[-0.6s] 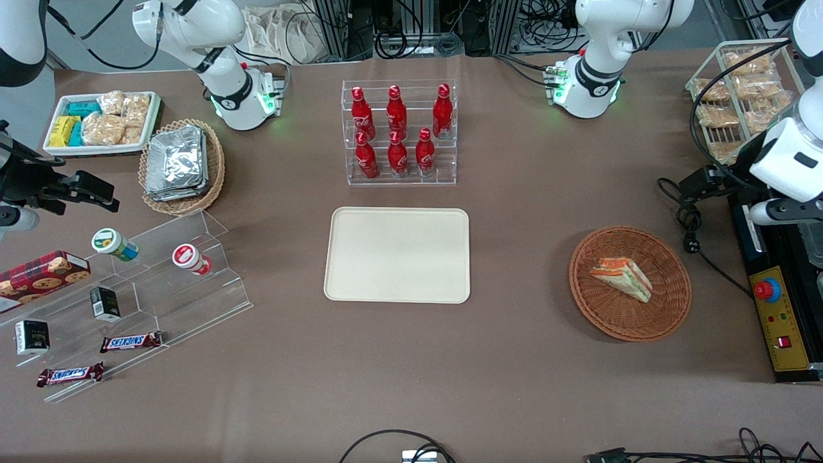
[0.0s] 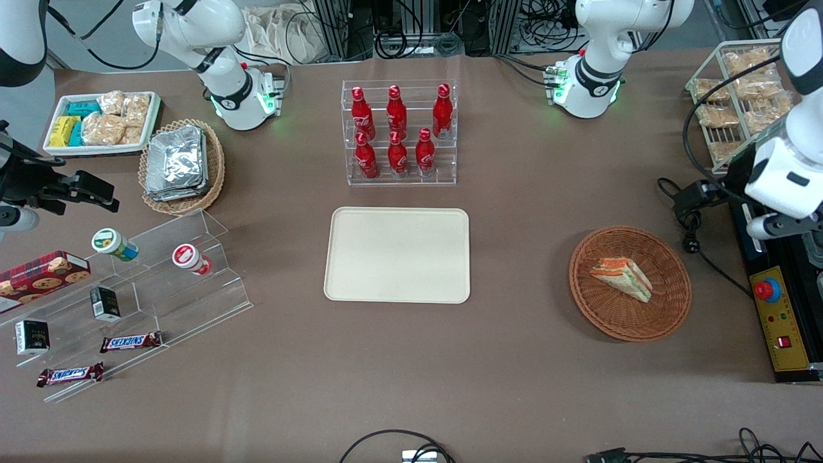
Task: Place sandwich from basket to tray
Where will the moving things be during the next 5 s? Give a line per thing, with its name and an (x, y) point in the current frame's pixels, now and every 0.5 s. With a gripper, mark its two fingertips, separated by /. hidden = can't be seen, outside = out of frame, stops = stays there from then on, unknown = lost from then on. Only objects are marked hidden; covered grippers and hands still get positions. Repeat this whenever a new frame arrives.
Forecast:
triangular sandwich: (622, 278) (622, 278) (622, 278) (622, 278) (622, 278) (626, 279) (626, 271) (567, 259) (505, 256) (476, 259) (447, 262)
gripper: (679, 212)/(729, 202) (659, 257)/(692, 229) (631, 280)/(652, 249) (620, 285)/(638, 255) (611, 285)/(628, 257) (616, 280)/(623, 269) (629, 268)/(633, 261) (559, 247)/(567, 241) (461, 231)/(470, 229) (443, 252)/(450, 252) (432, 251)/(440, 251)

